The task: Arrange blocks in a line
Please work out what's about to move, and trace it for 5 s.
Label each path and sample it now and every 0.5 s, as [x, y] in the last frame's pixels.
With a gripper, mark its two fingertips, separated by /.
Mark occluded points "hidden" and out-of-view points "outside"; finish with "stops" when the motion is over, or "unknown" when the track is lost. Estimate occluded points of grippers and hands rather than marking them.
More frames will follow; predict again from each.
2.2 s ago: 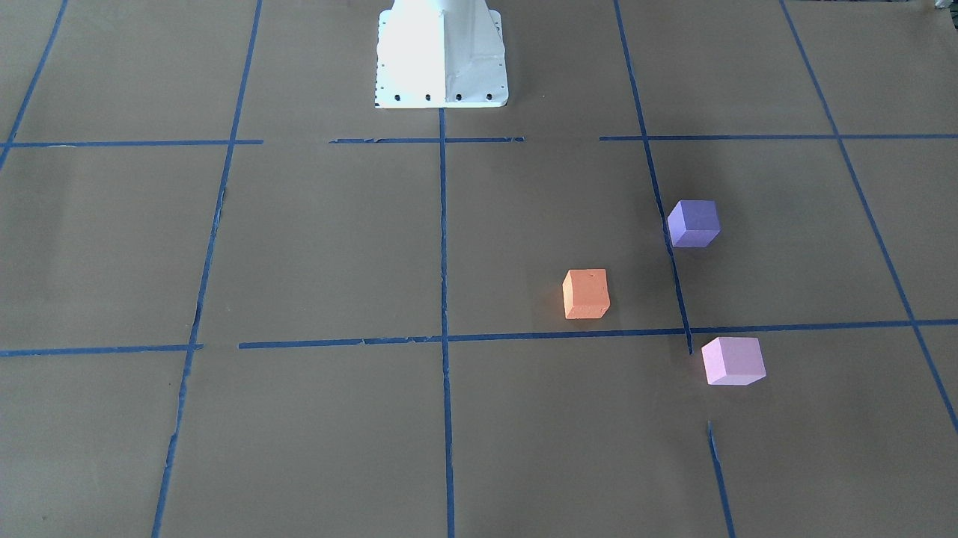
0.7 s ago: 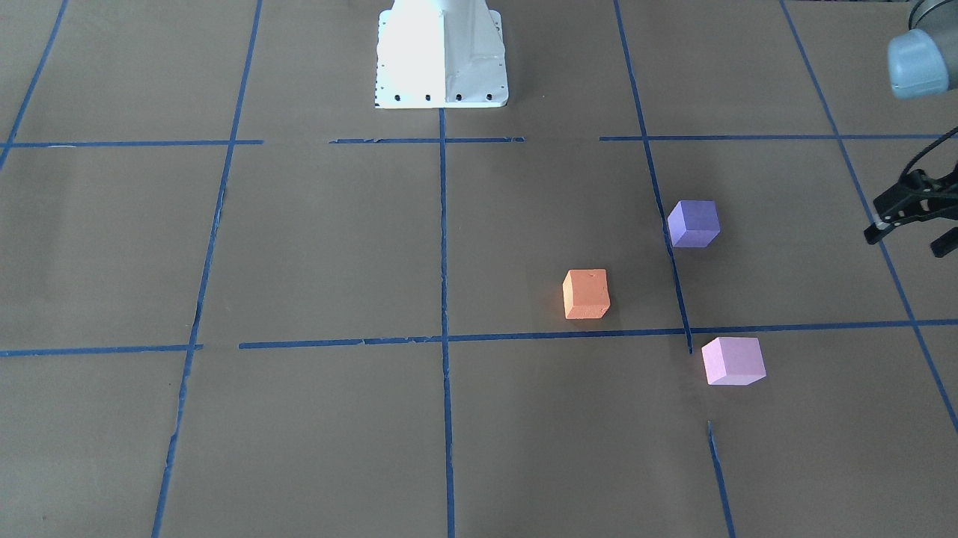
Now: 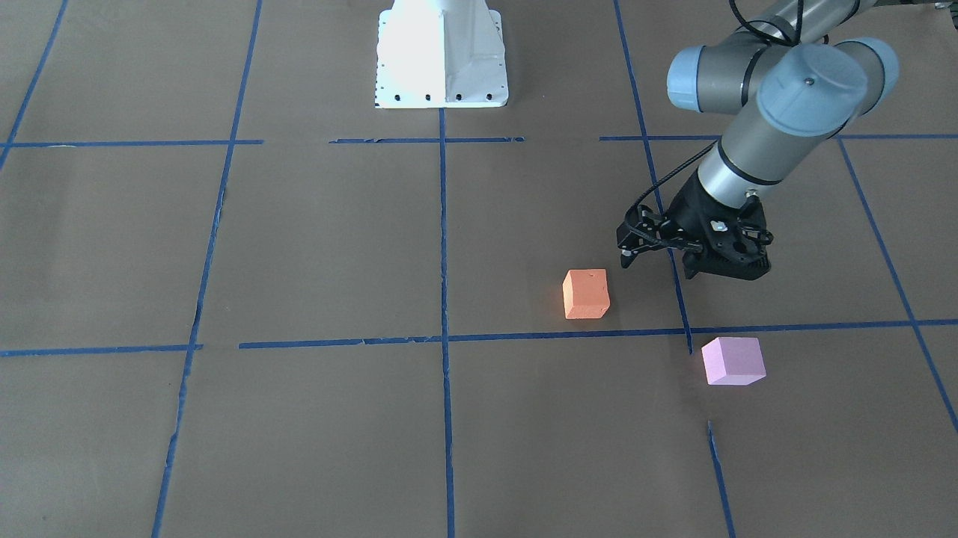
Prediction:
orange block: [585, 294] [585, 294] [585, 294] [585, 294] [585, 294] [595, 294] [628, 294] [662, 292] [703, 284] [738, 277] [728, 285]
robot's left gripper: [687, 274]/[628, 262] [647, 297]/[589, 291] [618, 288]/[564, 285] [610, 282]/[557, 280] [611, 290]/[560, 289] [608, 295]/[561, 293] [603, 298]/[572, 297] [676, 291]/[642, 289] [743, 277]/[710, 275] [750, 278]/[719, 276] [746, 291]/[717, 290]

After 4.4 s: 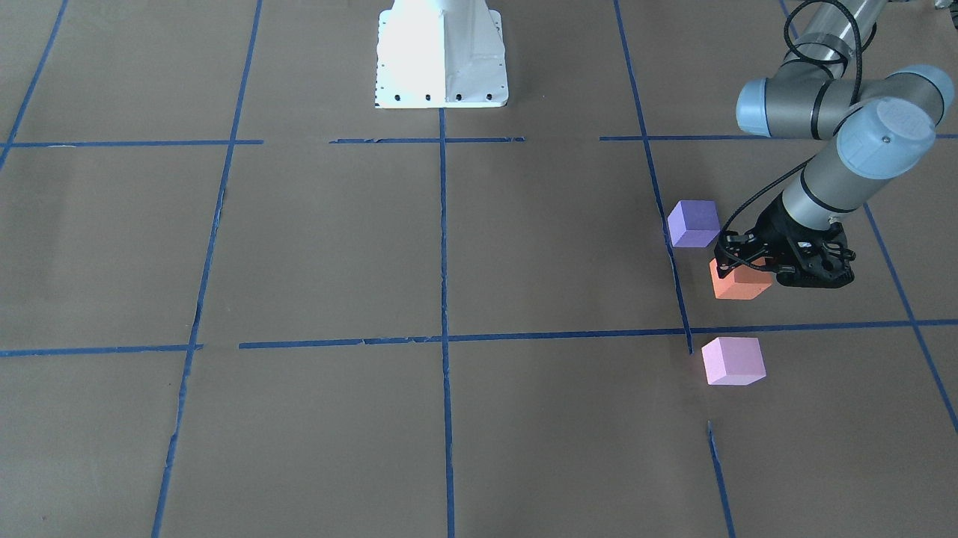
orange block: [739, 276] [730, 284] [721, 288] [714, 286] stops
robot's left gripper: [751, 276]/[719, 274] [748, 290]/[718, 289] [728, 290]/[700, 289] [721, 289]/[692, 288] [718, 289]/[690, 287] [720, 289]/[689, 288] [736, 291]/[687, 289] [745, 293]/[694, 291] [751, 282]/[699, 280] [792, 269]/[735, 268] [897, 273]/[833, 265]

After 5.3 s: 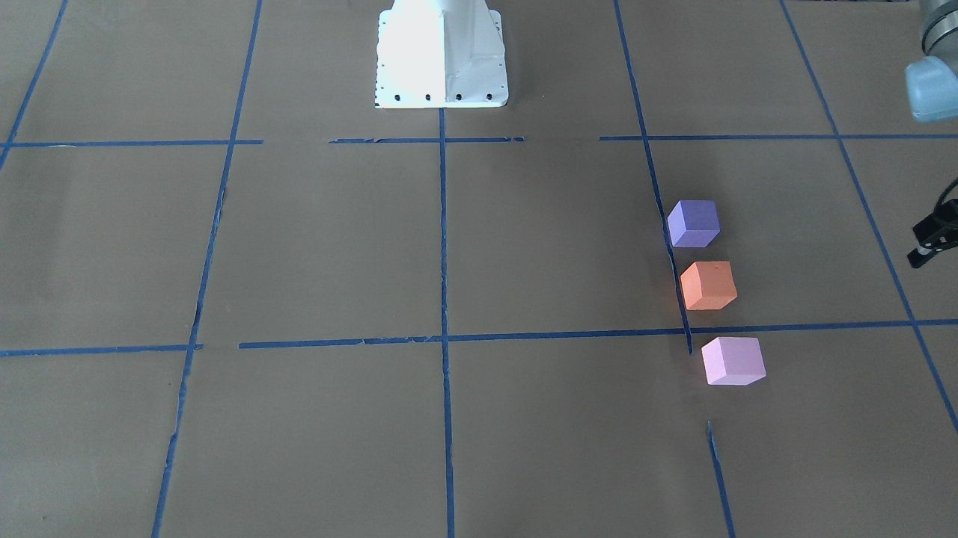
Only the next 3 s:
robot's left gripper: outside/[913, 264] outside outside outside stops

